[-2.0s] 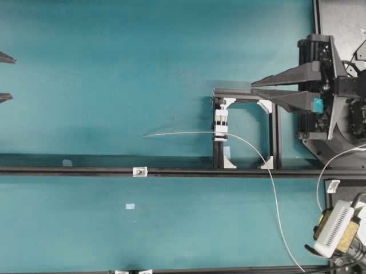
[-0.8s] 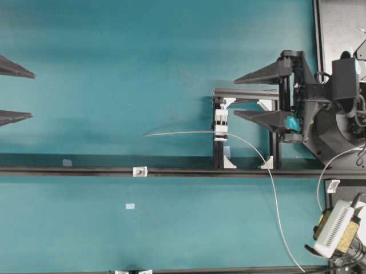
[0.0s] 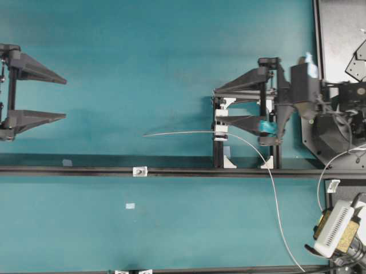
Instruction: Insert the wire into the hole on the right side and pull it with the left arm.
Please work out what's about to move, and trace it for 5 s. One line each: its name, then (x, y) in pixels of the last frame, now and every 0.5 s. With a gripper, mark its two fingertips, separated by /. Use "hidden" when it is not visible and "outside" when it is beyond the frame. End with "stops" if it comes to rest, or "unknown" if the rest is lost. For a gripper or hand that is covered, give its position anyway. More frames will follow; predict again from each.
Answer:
thin white wire: (256, 151) (256, 151) (256, 151) (256, 151) (256, 151) (256, 151) (256, 151) (256, 151) (255, 151) (249, 152) (243, 152)
robot's left gripper: (66, 78)/(64, 121) (76, 80)/(76, 121) (85, 85)/(85, 124) (87, 87)/(87, 125) stops
robot's right gripper: (221, 122)/(222, 90) (204, 126)/(206, 96) (197, 134)/(198, 105) (190, 137)/(191, 108) (178, 139)/(180, 111) (173, 140)/(175, 112) (168, 140)/(170, 112) (168, 137)/(170, 114) (169, 126)/(169, 125) (168, 124)/(168, 124) (173, 111)/(173, 110)

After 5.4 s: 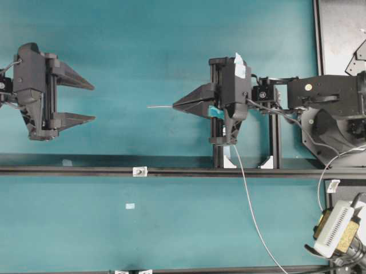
thin white wire: (237, 153) (247, 162) (252, 170) (253, 175) (253, 180) (250, 183) (248, 187) (246, 188) (245, 190) (245, 191) (243, 192)
robot's left gripper: (93, 85)/(94, 123) (96, 99)/(94, 137) (97, 112)/(92, 152) (102, 124)/(96, 163) (102, 128)/(96, 167) (102, 132)/(96, 170) (110, 136)/(103, 173) (114, 138)/(107, 174) (118, 139)/(112, 175) stops
robot's right gripper: (179, 107)/(179, 106) (186, 121)/(186, 120) (187, 141)/(187, 141) (185, 156)/(185, 156) (183, 161)/(183, 161) (186, 169)/(185, 169) (180, 169)/(180, 169) (179, 171)/(179, 170) (179, 171)/(179, 171) stops

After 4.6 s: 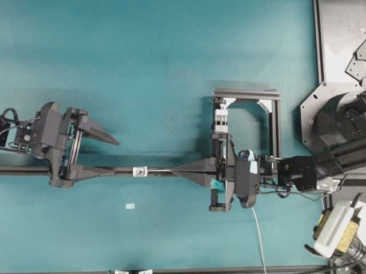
thin white wire: (245, 191) (242, 192) (235, 192) (226, 191) (217, 192) (207, 192) (206, 192) stops
robot's left gripper: (118, 139)/(112, 175) (119, 139)/(113, 176) (120, 139)/(113, 176) (120, 140)/(113, 176) (120, 140)/(113, 177) (121, 140)/(114, 177) (122, 142)/(116, 179) (127, 146)/(122, 181) (128, 152)/(124, 176) (127, 165)/(127, 165) (127, 166)/(127, 166)
robot's right gripper: (178, 172)/(178, 172) (175, 173)/(175, 173) (171, 174)/(172, 174) (165, 169)/(165, 169) (159, 169)/(159, 168) (154, 171)/(154, 170) stops

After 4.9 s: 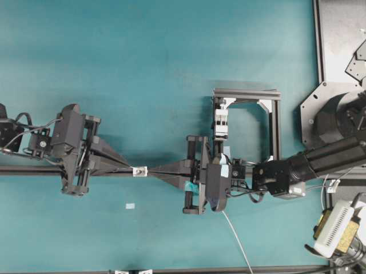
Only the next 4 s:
thin white wire: (206, 192) (195, 191) (185, 191) (175, 189) (171, 186) (169, 185) (169, 185) stops
robot's left gripper: (127, 165)/(127, 165) (127, 167)/(127, 167) (108, 166)/(108, 166) (72, 156)/(72, 156) (52, 151)/(52, 151) (50, 151)/(50, 151) (55, 134)/(46, 170) (57, 124)/(49, 163) (55, 111)/(49, 151)
robot's right gripper: (153, 172)/(153, 171) (152, 186)/(155, 156) (154, 190)/(157, 157) (154, 190)/(157, 157) (155, 189)/(158, 157) (155, 189)/(158, 157) (155, 189)/(158, 157) (159, 187)/(162, 154) (163, 170)/(168, 137)

